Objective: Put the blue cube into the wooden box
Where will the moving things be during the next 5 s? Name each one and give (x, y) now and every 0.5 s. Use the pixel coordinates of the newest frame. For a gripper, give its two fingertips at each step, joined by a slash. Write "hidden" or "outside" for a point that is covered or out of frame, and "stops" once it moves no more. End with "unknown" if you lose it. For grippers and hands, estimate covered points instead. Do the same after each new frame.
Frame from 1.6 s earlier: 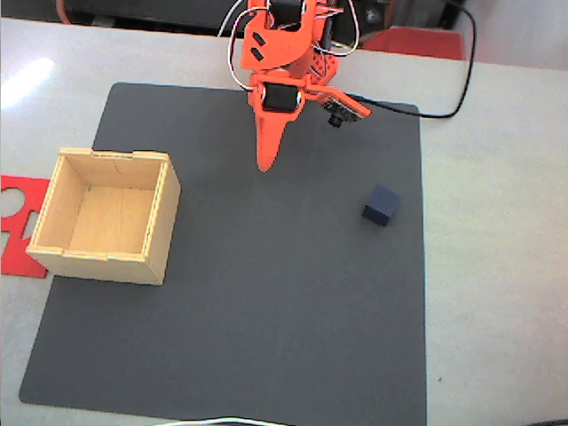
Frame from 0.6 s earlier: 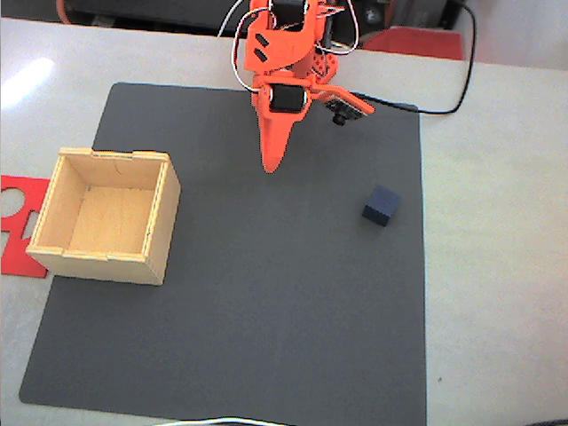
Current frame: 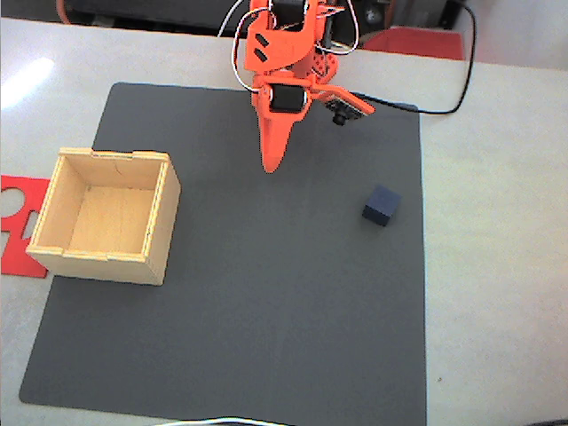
dark blue cube: (382, 206) (382, 206) (382, 206) (382, 206) (382, 206) (382, 206) (382, 206) (382, 206) (382, 206) (354, 209) (276, 207)
gripper: (270, 172)/(270, 172) (270, 172)/(270, 172) (270, 172)/(270, 172) (259, 168)/(259, 169) (288, 176)/(303, 191) (301, 183)/(338, 209) (343, 197)/(394, 218) (356, 191)/(401, 219) (351, 197)/(392, 225) (357, 201)/(372, 211) (270, 219)/(282, 232)

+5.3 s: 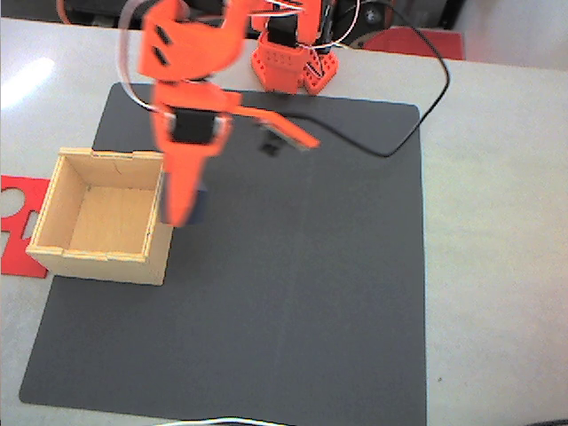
dark blue cube: (184, 201) (105, 180) (94, 190) (96, 212) (108, 242) (110, 248) stops
gripper: (171, 208)/(174, 221) (97, 188)/(92, 200) (78, 192)/(69, 205) (100, 215)/(92, 229) (108, 222)/(100, 240) (114, 216)/(106, 235) (135, 151)/(135, 151) outside (293, 21)/(293, 21) (280, 147)/(290, 148) (276, 165)/(279, 169)

